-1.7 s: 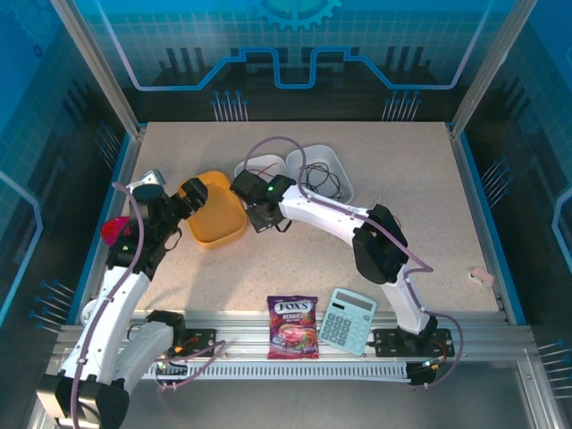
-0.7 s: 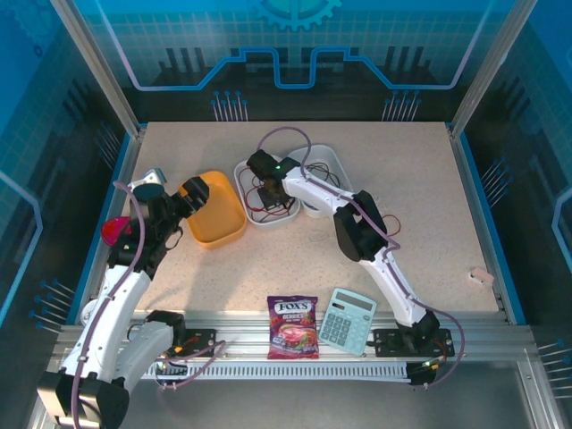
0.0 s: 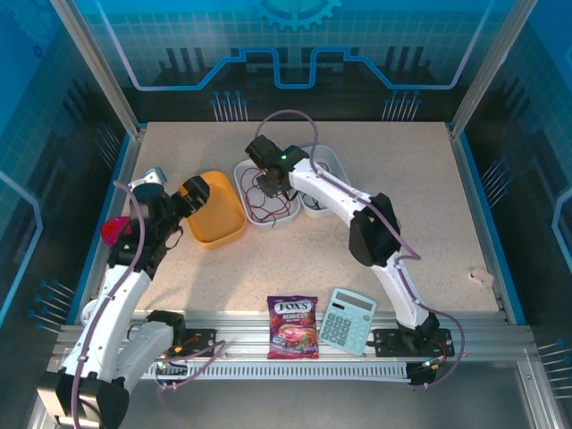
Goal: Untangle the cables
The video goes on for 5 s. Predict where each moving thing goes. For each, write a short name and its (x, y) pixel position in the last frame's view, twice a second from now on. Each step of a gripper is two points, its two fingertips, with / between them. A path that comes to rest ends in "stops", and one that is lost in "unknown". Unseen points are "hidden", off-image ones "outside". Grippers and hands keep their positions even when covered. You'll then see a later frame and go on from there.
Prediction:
robot's right gripper: (273, 189)/(281, 185) (287, 190)/(298, 185) (244, 221)/(267, 209) (246, 231)/(264, 219) (253, 233)/(266, 224) (262, 236)/(265, 234) (272, 218)/(273, 218) (283, 199)/(283, 199) (287, 207)/(287, 207) (284, 211)/(285, 210) (272, 204)/(285, 196)

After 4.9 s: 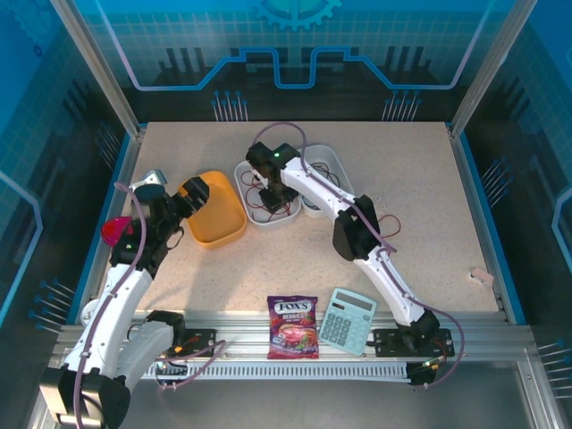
red cable: (381, 241) (381, 241) (381, 241) (381, 241) (381, 241) (381, 240) (380, 240) (381, 238) (387, 222) (384, 193) (368, 196)
thin white cable: (334, 235) (334, 235) (334, 235) (334, 235) (334, 235) (334, 235) (334, 235) (336, 235) (347, 233) (364, 230) (359, 233)
thin white cable: hidden hidden (350, 236) (350, 236) (350, 236) (350, 236) (350, 236) (352, 236) (363, 233) (371, 228) (367, 231)
robot's left gripper: (175, 201)/(200, 184) (176, 201)/(200, 183) (175, 200)/(200, 183) (179, 202)/(204, 187) (179, 203)/(204, 187) (179, 203)/(204, 188) (179, 204)/(204, 188) (179, 204)/(204, 188) (179, 204)/(204, 188) (190, 198)/(214, 186) (288, 218)/(308, 234)
robot's right gripper: (275, 209)/(286, 201) (281, 195)/(296, 186) (363, 213)/(382, 213) (403, 231)/(415, 235) (398, 224)/(408, 227) (393, 222)/(401, 224) (389, 224)/(395, 225) (398, 221)/(399, 221) (403, 195)/(403, 195) (401, 175)/(401, 175) (383, 175)/(383, 175)

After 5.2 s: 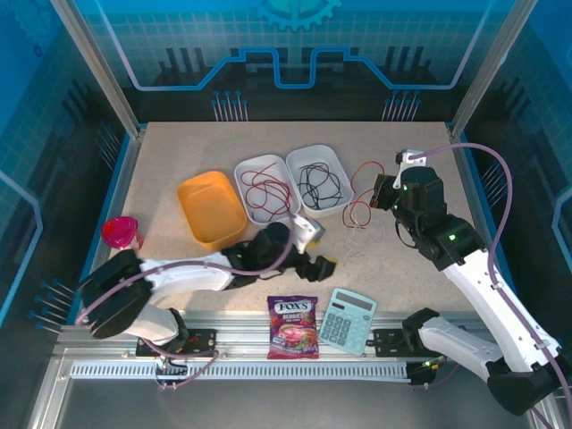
red cable: (362, 197) (364, 196) (378, 181) (412, 167) (445, 163) (461, 159) (412, 161) (363, 162) (313, 156) (272, 155) (271, 175)
thin white cable: (357, 234) (354, 232) (357, 223) (360, 221) (352, 227) (345, 232) stops
thin white cable: (366, 232) (364, 232) (365, 226) (368, 226) (368, 239) (368, 249) stops
robot's left gripper: (319, 242)/(336, 261) (353, 239)/(367, 254) (347, 245)/(347, 245) (337, 245)/(337, 245) (333, 253)/(334, 253) (345, 259)/(345, 259) (339, 250)/(351, 260) (290, 220)/(319, 234) (217, 219)/(251, 219) (194, 229)/(226, 224) (192, 232)/(225, 227)
robot's right gripper: (381, 177)/(382, 177) (382, 177)/(383, 177) (402, 161)/(402, 161) (448, 147)/(449, 147) (505, 120)/(506, 120) (521, 111)/(521, 111) (475, 119)/(476, 119) (382, 128)/(383, 128) (315, 118)/(316, 118) (278, 112)/(278, 112) (275, 144)/(275, 144)

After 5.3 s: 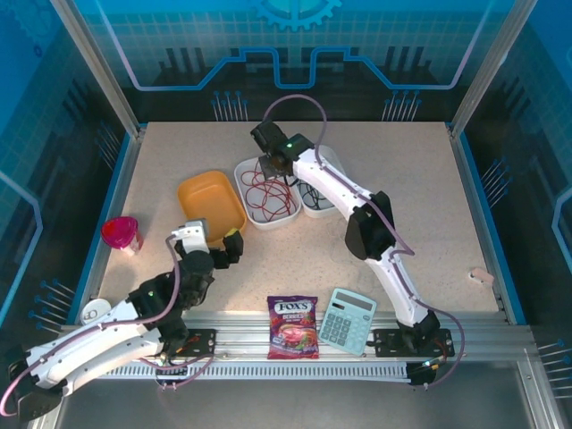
thin white cable: (342, 230) (342, 230) (342, 230) (342, 230) (342, 230) (342, 230) (342, 230) (341, 229) (331, 227) (310, 224) (256, 191)
robot's left gripper: (200, 233)/(233, 230) (208, 230)/(241, 228) (212, 228)/(245, 227) (251, 221)/(280, 223) (318, 235)/(333, 242) (331, 242)/(340, 247) (327, 241)/(335, 246) (330, 245)/(330, 245) (331, 231)/(332, 231) (311, 213)/(311, 214) (245, 171)/(245, 171)
robot's right gripper: (277, 168)/(277, 167) (272, 181)/(282, 178) (278, 179)/(291, 175) (343, 198)/(362, 199) (370, 210)/(401, 220) (382, 215)/(412, 228) (381, 213)/(411, 227) (379, 213)/(408, 227) (375, 226)/(400, 237) (370, 225)/(392, 232) (369, 224)/(390, 231)

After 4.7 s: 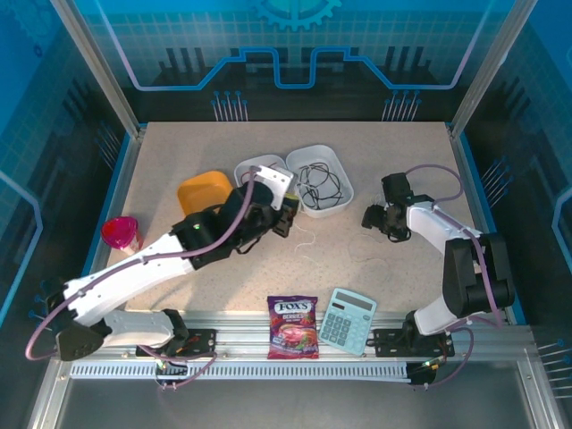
thin white cable: (303, 223) (232, 174) (219, 193) (222, 203) (225, 204) (227, 204) (229, 205) (226, 207) stops
robot's left gripper: (295, 199)/(295, 200) (221, 161)/(221, 161) (193, 158)/(193, 158) (207, 186)/(207, 186) (213, 194)/(214, 194) (225, 184)/(225, 184) (229, 185)/(229, 185) (222, 184)/(228, 183) (201, 190)/(223, 185) (196, 196)/(226, 188) (202, 195)/(232, 189)
robot's right gripper: (369, 223)/(391, 231) (368, 224)/(388, 231) (365, 224)/(386, 230) (364, 222)/(385, 228) (365, 222)/(385, 228) (364, 220)/(384, 226) (363, 217)/(384, 223) (365, 215)/(385, 220) (377, 207)/(397, 212) (374, 194)/(392, 198) (386, 208)/(388, 209)

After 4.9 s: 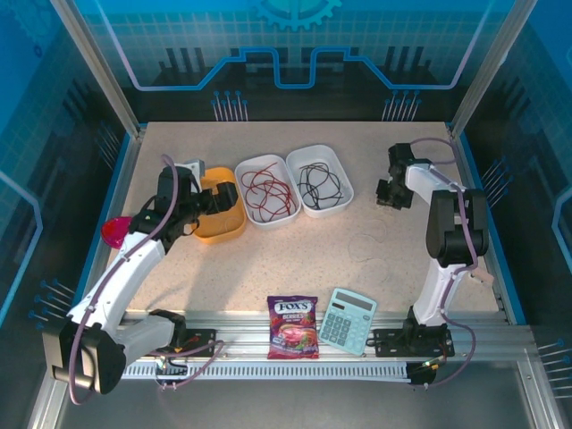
thin white cable: (380, 203) (384, 198) (359, 195) (282, 193) (234, 201) (224, 208) (224, 209) (224, 206) (222, 203) stops
robot's left gripper: (202, 195)/(232, 190) (200, 198)/(230, 193) (185, 203)/(215, 193) (177, 204)/(206, 192) (175, 206)/(203, 192) (174, 206)/(203, 193) (174, 206)/(203, 193) (174, 206)/(203, 193) (172, 205)/(201, 192) (176, 204)/(205, 192) (221, 196)/(251, 195)
robot's right gripper: (383, 204)/(388, 205) (396, 198)/(397, 198) (359, 188)/(360, 188) (271, 179)/(272, 179) (222, 201)/(223, 200) (223, 214)/(225, 213) (219, 216)/(227, 210) (218, 216)/(228, 209) (221, 198)/(233, 189) (269, 191)/(285, 184) (340, 189)/(373, 191)

